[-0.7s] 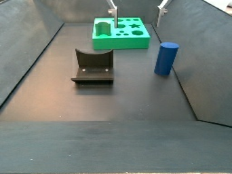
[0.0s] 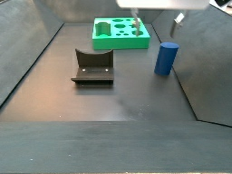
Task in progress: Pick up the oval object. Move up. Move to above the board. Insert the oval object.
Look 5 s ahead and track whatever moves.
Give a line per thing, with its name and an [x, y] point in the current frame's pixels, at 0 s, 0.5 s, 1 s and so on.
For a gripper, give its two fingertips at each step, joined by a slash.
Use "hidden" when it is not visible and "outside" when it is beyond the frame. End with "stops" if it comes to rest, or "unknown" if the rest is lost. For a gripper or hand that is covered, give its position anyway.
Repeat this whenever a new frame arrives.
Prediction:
blue oval peg: [166, 59] [166, 59] [166, 59] [165, 59] [164, 58] [165, 51] [166, 43] [164, 29] [161, 14] hidden hidden
gripper: [140, 36]/[170, 37] [155, 46]/[182, 47] [152, 49]/[178, 51] [158, 58]/[170, 58] [157, 56]/[168, 57] [156, 55]/[167, 56] [159, 44]/[171, 45] [156, 28]/[168, 29] [153, 7]/[166, 9] outside outside

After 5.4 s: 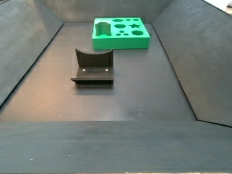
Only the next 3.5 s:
blue oval peg: hidden hidden hidden hidden hidden [121, 1] [118, 4] [119, 7]
gripper: outside outside outside outside outside outside outside [114, 6]/[122, 6]

